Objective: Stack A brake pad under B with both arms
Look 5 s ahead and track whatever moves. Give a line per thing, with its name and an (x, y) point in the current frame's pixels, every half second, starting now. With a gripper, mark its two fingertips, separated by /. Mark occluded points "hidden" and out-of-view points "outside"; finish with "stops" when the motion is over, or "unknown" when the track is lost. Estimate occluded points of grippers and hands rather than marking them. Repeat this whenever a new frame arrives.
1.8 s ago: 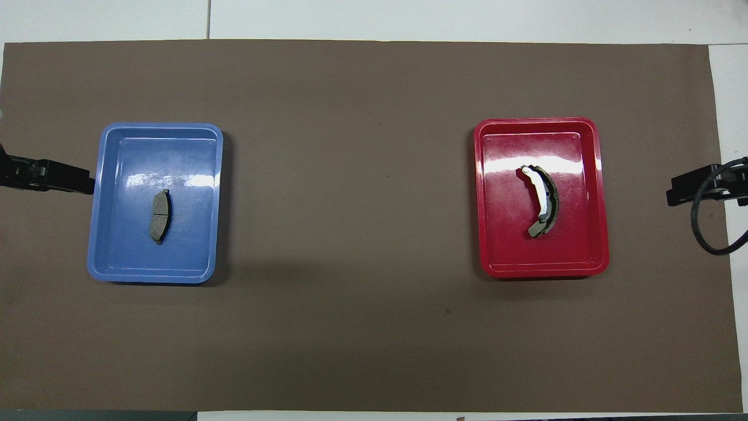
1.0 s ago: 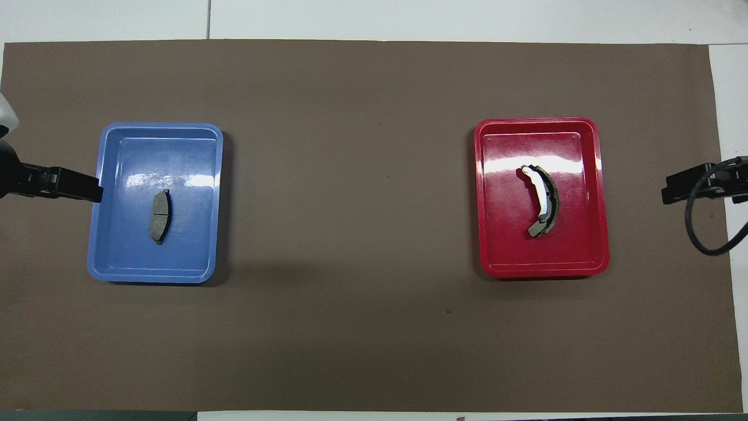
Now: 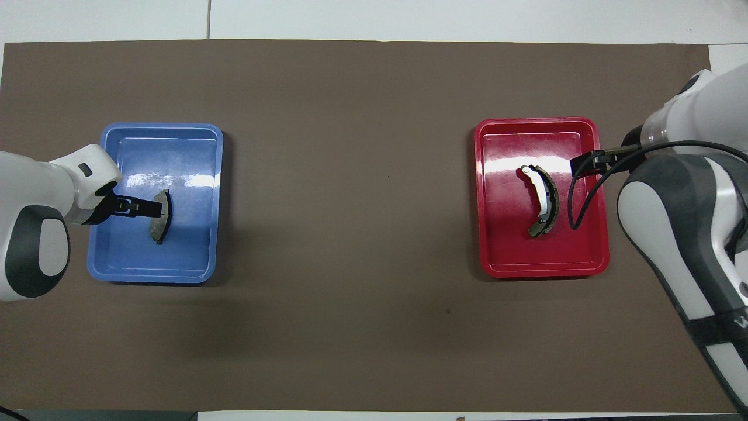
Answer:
flat grey brake pad: (160, 216) (160, 216) (160, 216) (154, 212) (141, 183) (221, 178) hidden hidden hidden hidden hidden
curved brake shoe: (542, 201) (542, 201) (542, 201) (542, 201) (542, 201) (543, 199) (548, 191) (558, 183) (566, 180) stops
robot's left gripper: (156, 209)/(111, 204) (178, 217)/(137, 214) (177, 220)/(147, 217) (166, 219)/(149, 218) (137, 183)/(118, 182) (238, 169)/(217, 171) (335, 190)/(313, 193) (393, 216)/(374, 218) stops
robot's right gripper: (625, 168)/(574, 173) (580, 183)/(537, 189) (569, 193)/(532, 198) (559, 198)/(529, 202) (556, 198)/(534, 202) (554, 198)/(536, 201) (565, 182)/(546, 185) (576, 179)/(555, 182) stops

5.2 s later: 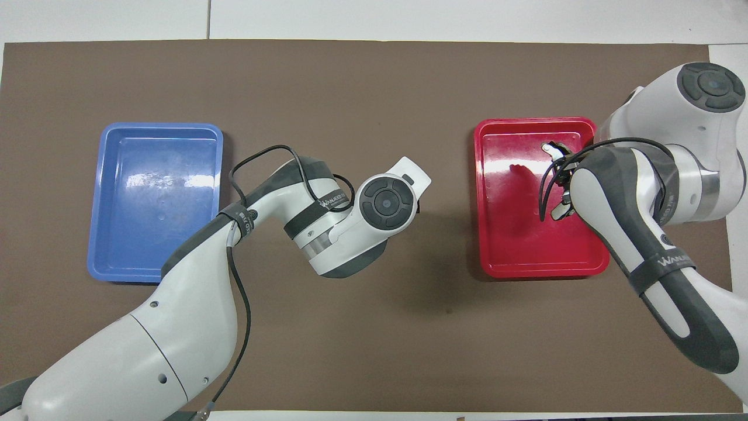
curved brake shoe: (566, 180) (562, 181) (501, 187) (439, 192) hidden hidden hidden hidden (385, 207) stops
robot's left gripper: (394, 205)/(367, 207) (375, 177)/(331, 183) (285, 164)/(230, 166) (131, 162)/(68, 163) (78, 168)/(12, 169) (82, 177)/(15, 177) stops
robot's right gripper: (580, 178)/(560, 181) (576, 179)/(557, 182) (523, 180)/(504, 185) (429, 192)/(409, 195) (404, 192)/(385, 195) (404, 194)/(385, 197) (403, 197)/(384, 200) (403, 201)/(384, 204) stops

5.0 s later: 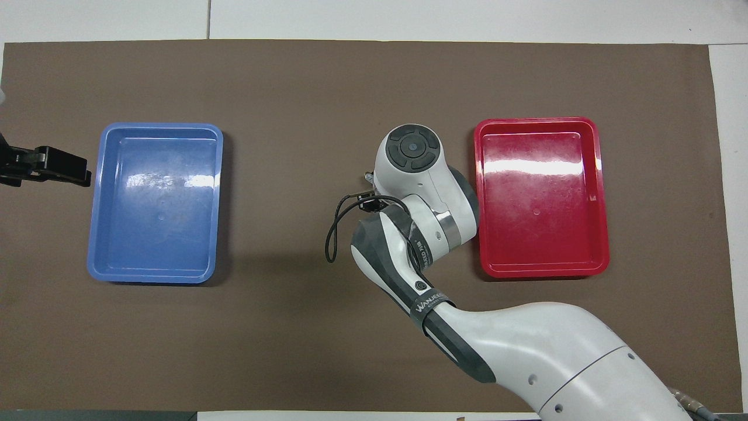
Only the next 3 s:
robot's right gripper: (399, 205)/(381, 208) (409, 191)/(368, 197) (478, 164)/(429, 164) (617, 172)/(561, 168) (695, 182)/(632, 185) (724, 186)/(659, 186) (739, 188)/(674, 189)

